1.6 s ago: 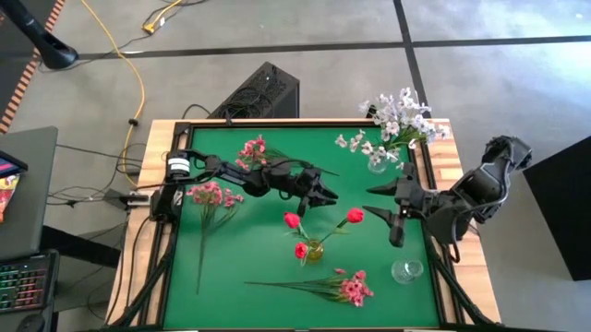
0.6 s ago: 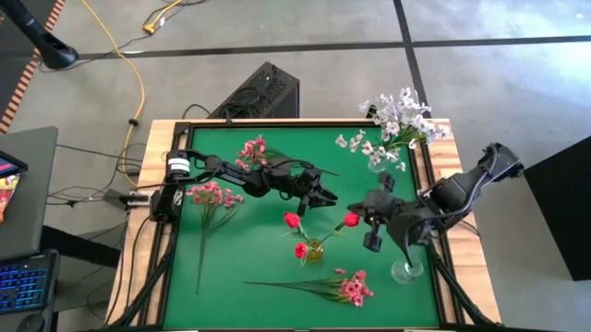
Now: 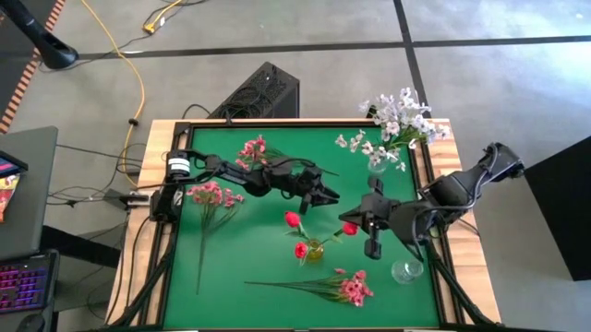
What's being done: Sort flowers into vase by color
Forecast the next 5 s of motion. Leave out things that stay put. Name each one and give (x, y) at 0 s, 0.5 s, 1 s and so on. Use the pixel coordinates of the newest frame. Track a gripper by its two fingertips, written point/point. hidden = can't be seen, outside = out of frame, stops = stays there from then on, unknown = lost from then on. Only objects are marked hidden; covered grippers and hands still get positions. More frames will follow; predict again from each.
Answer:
pink flower bunch: (273, 159) (273, 159) (273, 159) (273, 159) (273, 159) (272, 159) (269, 159) (276, 150) (285, 139) (294, 129) (305, 128)
robot's left gripper: (339, 198)/(338, 202) (344, 194)/(345, 199) (322, 181)/(323, 187) (300, 167)/(299, 173) (290, 160)/(289, 166) (281, 160)/(279, 165) (267, 165)/(266, 170) (274, 164)/(274, 164) (286, 144)/(286, 144) (295, 135)/(295, 135) (304, 128)/(304, 128)
robot's right gripper: (340, 219)/(340, 217) (342, 208)/(343, 206) (344, 208)/(344, 206) (344, 209)/(345, 207) (345, 209)/(345, 207) (345, 206)/(345, 204) (343, 199)/(343, 198) (342, 200)/(342, 198) (342, 200)/(342, 198) (346, 192)/(347, 191) (359, 183)/(360, 181)

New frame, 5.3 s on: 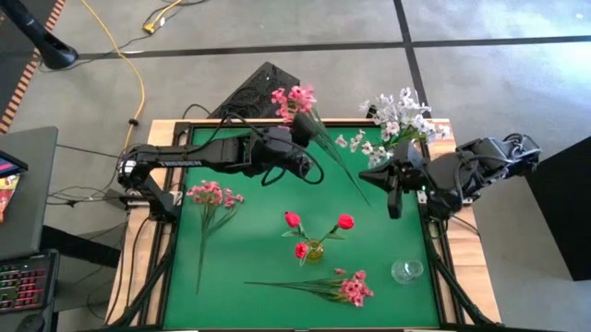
pink flower bunch: (313, 131) (322, 139) (324, 140) (324, 139) (322, 141) (325, 146) (354, 160) (382, 174) (407, 190) (412, 212) (418, 234)
robot's left gripper: (315, 132)/(315, 132) (323, 139)/(323, 139) (327, 140)/(327, 140) (329, 142)/(329, 142) (328, 142)/(328, 142) (334, 146)/(331, 150) (301, 125)/(302, 138) (284, 118)/(285, 131) (280, 111)/(283, 121) (281, 113)/(284, 122) (282, 118)/(285, 127)
robot's right gripper: (359, 177)/(360, 175) (357, 164)/(360, 157) (353, 169)/(358, 157) (340, 184)/(345, 172) (344, 181)/(346, 177) (346, 180)/(346, 180) (366, 154)/(366, 154) (383, 178)/(383, 177) (402, 227)/(402, 226) (406, 239)/(405, 238) (407, 245)/(407, 244)

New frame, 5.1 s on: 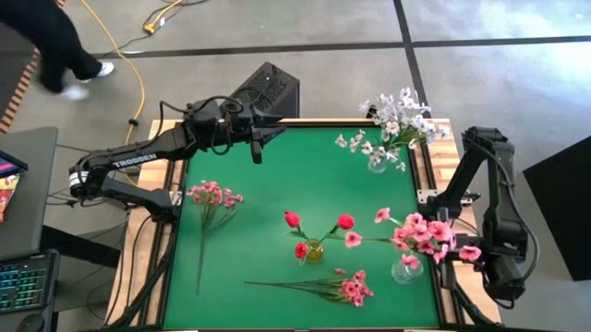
pink flower bunch: (419, 239) (421, 237) (414, 244) (404, 249) (398, 250) (404, 259) stops
robot's left gripper: (283, 119)/(285, 128) (282, 119)/(285, 127) (283, 119)/(285, 127) (282, 119)/(285, 127) (283, 119)/(285, 127) (283, 119)/(285, 127) (283, 119)/(285, 128) (271, 141)/(275, 148) (239, 180)/(246, 184) (216, 214)/(222, 220) (199, 232)/(206, 238)
robot's right gripper: (406, 246)/(406, 245) (407, 251)/(407, 250) (412, 261)/(411, 260) (404, 263)/(404, 262) (405, 265)/(404, 262) (408, 269)/(406, 259) (427, 279)/(422, 266) (436, 270)/(434, 260) (435, 264)/(433, 254) stops

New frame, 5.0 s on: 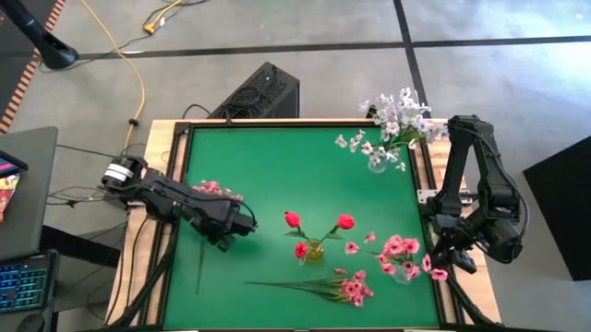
pink flower bunch: (211, 217) (220, 215) (233, 204) (256, 152) (280, 100) (309, 109) (371, 141) (394, 171) (396, 188) (395, 183) (395, 176)
robot's left gripper: (199, 232)/(206, 238) (200, 238)/(206, 243) (223, 226)/(223, 226) (266, 165)/(266, 165) (299, 135)/(299, 136) (335, 144)/(335, 145) (391, 175)/(391, 176) (406, 206)/(406, 206) (407, 220)/(407, 220) (408, 205)/(408, 206) (406, 202)/(406, 203)
robot's right gripper: (435, 265)/(433, 254) (435, 265)/(433, 254) (435, 265)/(433, 255) (447, 263)/(448, 254) (434, 247)/(437, 241) (429, 242)/(432, 236) (426, 237)/(429, 232) (426, 237)/(429, 231) (427, 237)/(428, 231) (426, 237)/(428, 230) (416, 222)/(416, 216)

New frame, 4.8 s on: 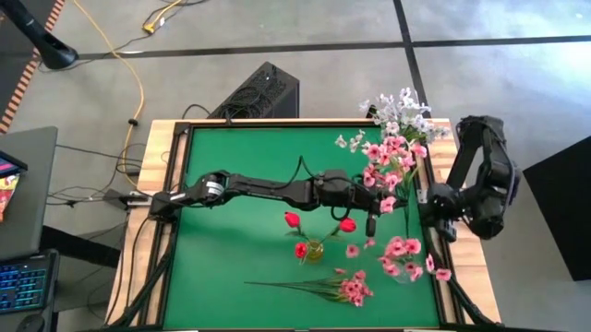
pink flower bunch: (394, 177) (395, 174) (396, 170) (397, 167) (395, 163) (395, 164) (395, 168) (397, 172) (399, 182) (400, 194) (401, 207)
robot's left gripper: (407, 204)/(407, 205) (405, 200)/(405, 201) (404, 198)/(404, 199) (404, 197)/(404, 198) (405, 194)/(405, 195) (405, 194)/(405, 195) (390, 193)/(390, 203) (342, 169)/(341, 183) (304, 128)/(307, 143) (296, 132)/(300, 146) (296, 133)/(300, 146)
robot's right gripper: (420, 224)/(421, 219) (416, 220)/(415, 213) (410, 209)/(407, 197) (408, 207)/(407, 192) (401, 204)/(401, 190) (395, 200)/(395, 194) (396, 198)/(396, 197) (398, 201)/(398, 201) (406, 217)/(406, 217) (407, 229)/(407, 228) (405, 239)/(405, 239)

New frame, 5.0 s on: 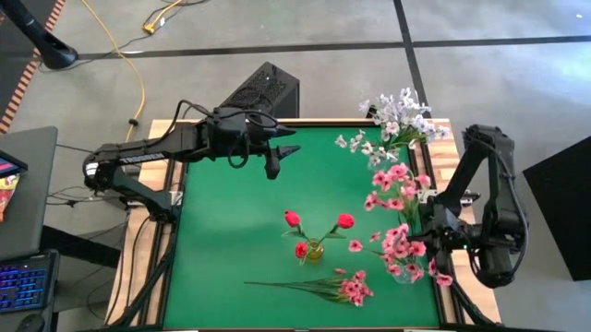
pink flower bunch: (401, 207) (395, 218) (408, 224) (416, 227) stops
pink flower bunch: (331, 288) (331, 288) (331, 288) (331, 288) (331, 288) (331, 288) (331, 288) (331, 288) (331, 288) (334, 300) (335, 298)
robot's left gripper: (296, 133)/(300, 146) (296, 134)/(301, 147) (297, 136)/(301, 149) (298, 139)/(301, 153) (290, 162)/(291, 175) (259, 218)/(259, 230) (255, 260)/(252, 274) (281, 278)/(278, 292) (274, 276)/(271, 289) (271, 296)/(270, 296) (289, 277)/(289, 277)
robot's right gripper: (405, 239)/(405, 239) (401, 241)/(402, 240) (406, 253)/(407, 251) (416, 255)/(417, 247) (441, 260)/(442, 247) (444, 260)/(445, 249) (444, 260)/(444, 248) (444, 260)/(444, 248) (449, 261)/(449, 249) stops

